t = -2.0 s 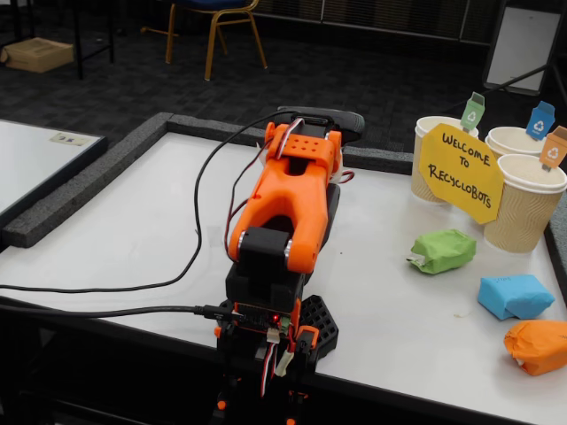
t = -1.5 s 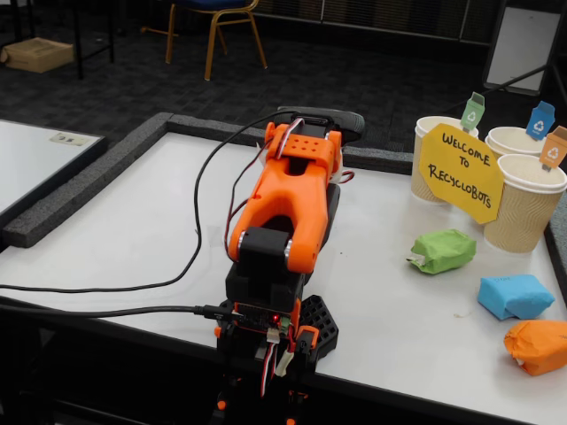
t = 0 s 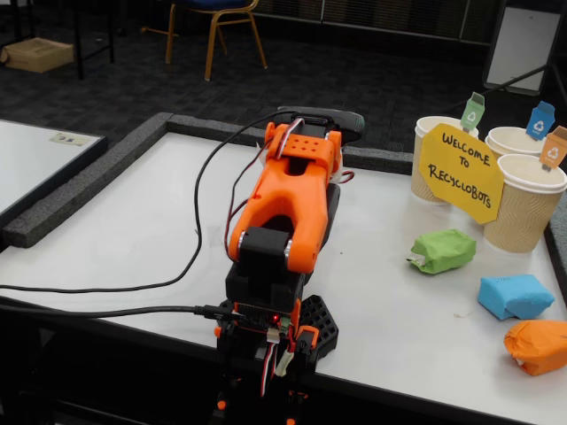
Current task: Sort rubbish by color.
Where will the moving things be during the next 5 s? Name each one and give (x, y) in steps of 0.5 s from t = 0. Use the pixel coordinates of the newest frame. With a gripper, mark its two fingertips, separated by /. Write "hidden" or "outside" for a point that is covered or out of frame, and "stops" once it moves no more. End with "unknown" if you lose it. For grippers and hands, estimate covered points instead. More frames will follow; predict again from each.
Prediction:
gripper: (315, 223)/(315, 223) (315, 223)/(315, 223) (315, 223)/(315, 223) (315, 223)/(315, 223) (315, 223)/(315, 223) (317, 222)/(317, 221) (341, 193)/(344, 185) (373, 140)/(375, 133) (386, 100)/(390, 90) (407, 103)/(412, 93) (413, 138)/(419, 129)

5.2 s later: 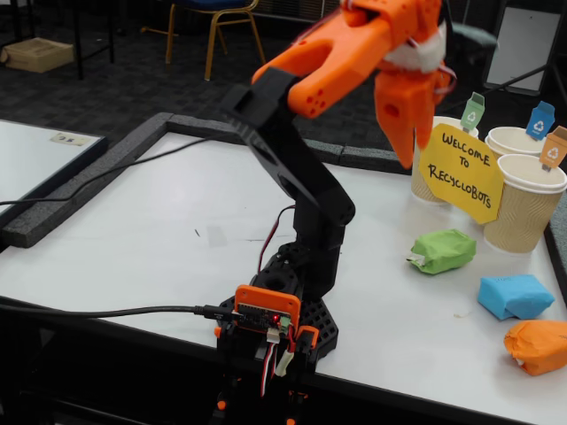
green paper packet: (442, 251) (442, 251) (442, 251) (443, 252) (450, 255) (460, 261) (462, 265) (461, 265) (464, 266) (477, 253) (484, 182)
gripper: (412, 168)/(417, 161) (423, 212)/(425, 205) (433, 226)/(428, 219) (450, 251)/(441, 241) (469, 250)/(467, 247) (467, 247)/(467, 247) (472, 222)/(472, 222) (464, 245)/(456, 235) (459, 287)/(450, 272) (473, 277)/(471, 275) (485, 227)/(484, 225)

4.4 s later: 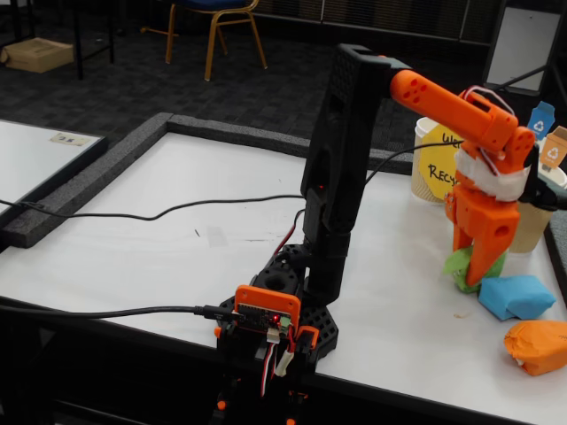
green paper packet: (476, 267) (483, 196) (477, 126) (429, 70) (407, 52) (408, 37) (415, 36) (439, 51) (464, 79) stops
gripper: (470, 283)/(468, 280) (485, 242)/(483, 239) (478, 147)/(477, 144) (423, 93)/(421, 89) (409, 73)/(407, 69) (412, 63)/(410, 59) (416, 59)/(414, 55) (440, 80)/(438, 77) (469, 96)/(467, 93) (469, 91)/(466, 89) (477, 98)/(474, 97)

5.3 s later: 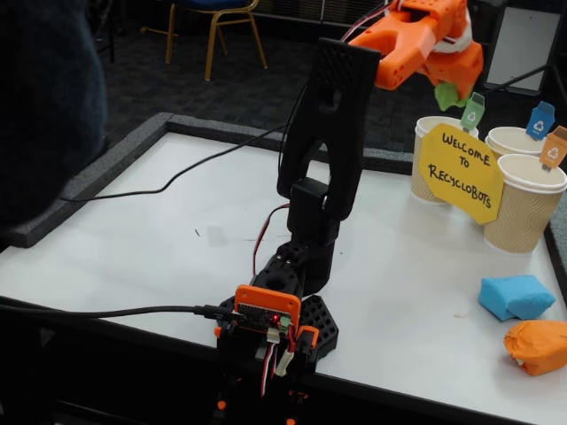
green paper packet: (455, 83) (450, 78) (446, 115) (445, 122) stops
gripper: (467, 95)/(464, 93) (464, 86)/(458, 84) (472, 86)/(458, 80) (476, 90)/(476, 90) (444, 61)/(444, 61) (411, 118)/(411, 118) (406, 125)/(406, 125) (417, 78)/(417, 78) (434, 33)/(434, 33) (461, 69)/(461, 69) (502, 142)/(502, 142)

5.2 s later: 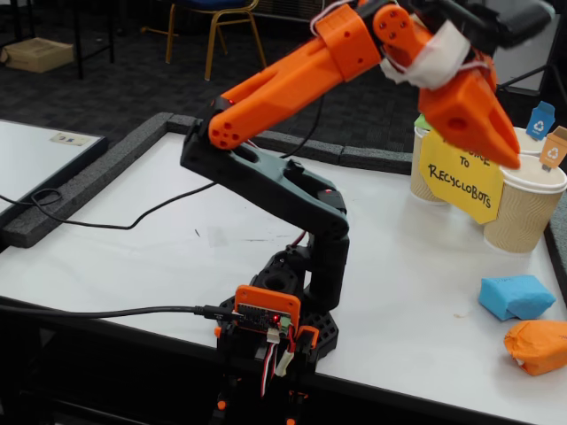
blue paper packet: (516, 297) (516, 297) (516, 297) (516, 297) (518, 299) (527, 306) (529, 306) (530, 305) stops
gripper: (515, 167)/(515, 167) (512, 206)/(512, 206) (522, 261)/(522, 261) (538, 282)/(528, 272) (524, 302)/(508, 284) (539, 289)/(539, 289) (540, 292)/(529, 281) (536, 309)/(524, 295) (549, 294)/(549, 294) (513, 292)/(512, 289) (537, 318)/(527, 299)

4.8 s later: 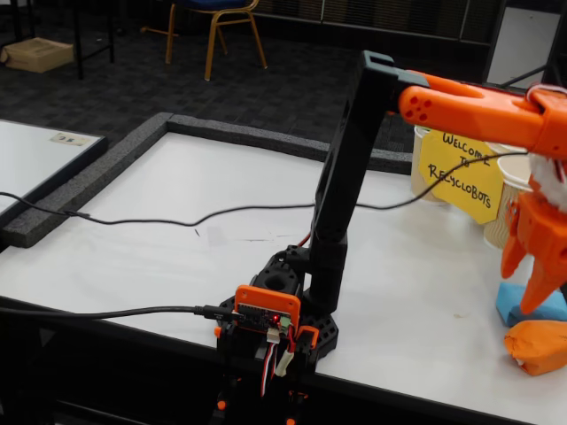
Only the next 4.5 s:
blue paper packet: (533, 306) (534, 308) (531, 310) (525, 238) (519, 147) (520, 100) (523, 64) (530, 64) (535, 64) (531, 73)
gripper: (522, 310)/(514, 293) (554, 327)/(543, 308) (537, 334)/(535, 329) (514, 289)/(512, 284) (525, 167)/(522, 163) (504, 75)/(500, 71) (523, 51)/(520, 47) (540, 79)/(537, 75) (545, 71)/(541, 68) (543, 85)/(538, 80)

